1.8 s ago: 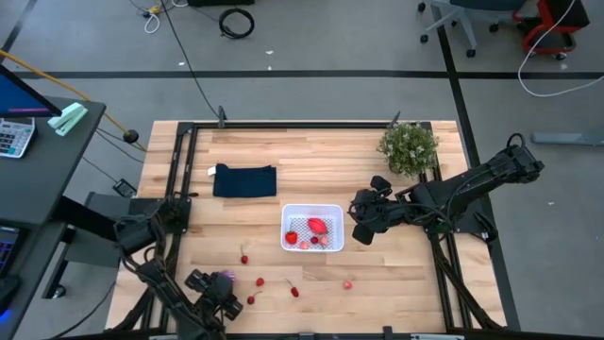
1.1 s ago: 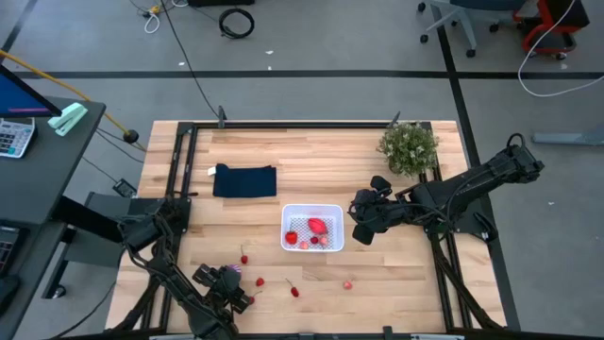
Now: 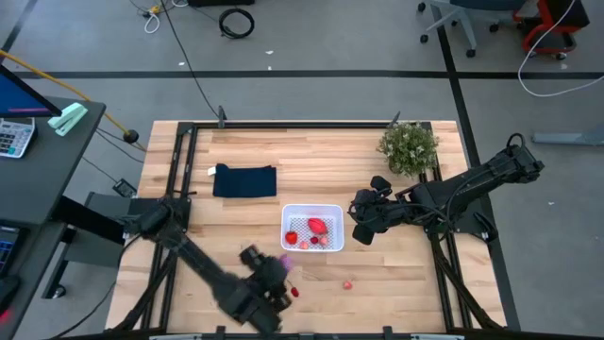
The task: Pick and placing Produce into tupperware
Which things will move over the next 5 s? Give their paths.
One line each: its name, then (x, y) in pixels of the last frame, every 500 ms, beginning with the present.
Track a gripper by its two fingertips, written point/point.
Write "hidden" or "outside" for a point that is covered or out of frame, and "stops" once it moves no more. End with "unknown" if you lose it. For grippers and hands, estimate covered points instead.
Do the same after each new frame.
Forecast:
purple striped onion: (284, 263) hidden (327, 242) stops
robot's left gripper: (276, 257)/(286, 271) (312, 219)/(319, 235) (311, 223)/(317, 238) (272, 217)/(280, 228) (246, 257)/(252, 268) (231, 258)/(237, 266) (240, 248)/(246, 262) (244, 248)/(249, 258) (247, 254)/(248, 256) (278, 238)/(280, 241) (296, 237)/(297, 241)
robot's right gripper: (348, 212)/(352, 203) (356, 218)/(359, 208) (360, 217)/(363, 207) (357, 217)/(361, 208) (370, 263)/(371, 253) (363, 291)/(363, 280) (365, 296)/(367, 285) (363, 294)/(365, 284) stops

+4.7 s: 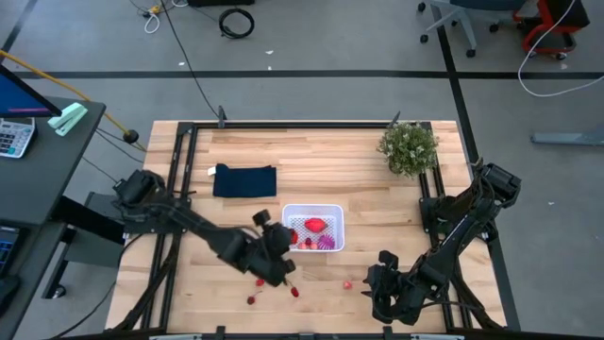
small pink fruit: (347, 284) (347, 284) (346, 284) (344, 281) (341, 275) (340, 271) hidden hidden (317, 233) (316, 236) (315, 238)
robot's left gripper: (292, 230)/(294, 233) (298, 235)/(299, 241) (300, 229)/(302, 241) (302, 225)/(305, 237) (305, 223)/(307, 234) (306, 224)/(308, 232) (305, 230)/(306, 236) (300, 241)/(301, 252) (285, 274)/(285, 287) (255, 278)/(259, 290) (255, 272)/(260, 286)
robot's right gripper: (362, 293)/(364, 282) (361, 292)/(363, 281) (357, 294)/(358, 284) (346, 288)/(348, 278) (339, 277)/(342, 268) (339, 271)/(340, 268) (335, 254)/(336, 251) (321, 239)/(322, 236) (318, 234)/(319, 223) (306, 234)/(306, 220) (312, 257)/(310, 244)

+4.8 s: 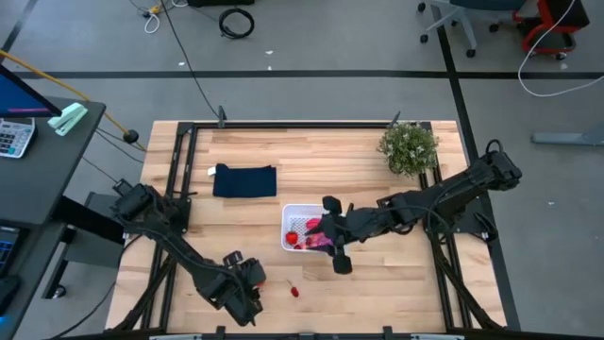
robot's left gripper: (253, 276)/(259, 289) (255, 270)/(261, 284) (259, 272)/(264, 282) (281, 282)/(281, 283) (257, 278)/(257, 288) (259, 273)/(260, 290) (258, 273)/(261, 289) (257, 276)/(261, 288) (259, 279)/(261, 285) (261, 280)/(262, 285) (259, 278)/(262, 291)
robot's right gripper: (307, 249)/(306, 235) (325, 270)/(322, 257) (340, 287)/(338, 274) (348, 290)/(347, 279) stops

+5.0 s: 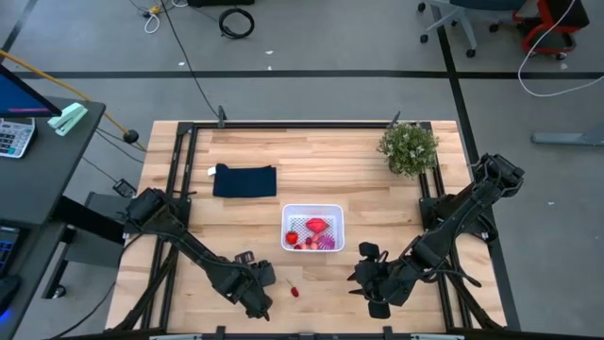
robot's left gripper: (259, 278)/(262, 291) (255, 282)/(258, 294) (256, 283)/(258, 290) (268, 279)/(270, 286) (304, 271)/(304, 280) (309, 227)/(311, 236) (309, 229)/(311, 241) (281, 243)/(282, 253) (276, 246)/(276, 254) (273, 249)/(273, 255) (270, 252)/(271, 258)
robot's right gripper: (350, 293)/(349, 281) (350, 293)/(349, 281) (350, 293)/(349, 281) (349, 292)/(348, 280) (349, 291)/(348, 279) (349, 291)/(348, 279) (352, 294)/(351, 282) (314, 302)/(313, 290) (292, 306)/(293, 295) (292, 301)/(292, 290) (294, 296)/(294, 285)

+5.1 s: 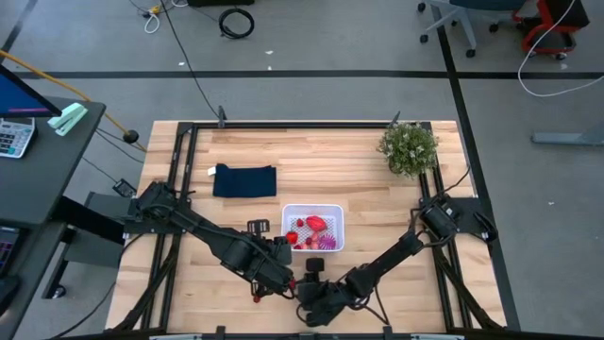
robot's left gripper: (270, 252)/(271, 258) (270, 253)/(271, 258) (266, 261)/(267, 265) (255, 281)/(256, 285) (251, 291)/(252, 294) (258, 287)/(259, 289) (255, 276)/(257, 281) (253, 289)/(257, 300) (244, 292)/(255, 301) (248, 293)/(259, 302) (251, 294)/(260, 301)
robot's right gripper: (294, 294)/(294, 283) (294, 290)/(295, 276) (292, 282)/(293, 273) (287, 288)/(287, 287) (306, 251)/(306, 251) (336, 227)/(336, 227) (327, 229)/(328, 223) (326, 233)/(329, 223) stops

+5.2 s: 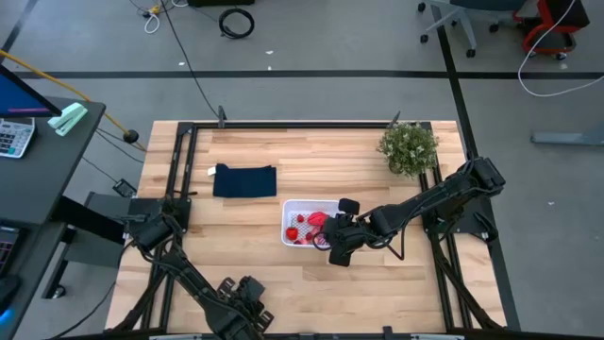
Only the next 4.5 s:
purple striped onion: (327, 238) (327, 238) (328, 240) (331, 244) (335, 249) (325, 250) (314, 248) stops
red cherry with stem: (297, 242) (297, 242) (297, 242) hidden hidden hidden (285, 243) stops
white plastic basket: (312, 223) (312, 223) (314, 224) (318, 228) (323, 232) (314, 232) (304, 230) stops
robot's left gripper: (253, 294)/(260, 300) (261, 289)/(265, 293) (292, 264)/(294, 269) (310, 227)/(312, 232) (317, 226)/(320, 237) (275, 203)/(277, 214) (246, 175)/(253, 188) (212, 191)/(216, 203) (234, 209)/(236, 220) (238, 207)/(239, 216)
robot's right gripper: (327, 236)/(329, 226) (327, 236)/(329, 226) (339, 249)/(341, 239) (338, 243)/(341, 233) (347, 264)/(349, 254) (349, 271)/(351, 260) (366, 226)/(367, 215) (375, 245)/(372, 234) (380, 226)/(374, 215) (374, 226)/(370, 217)

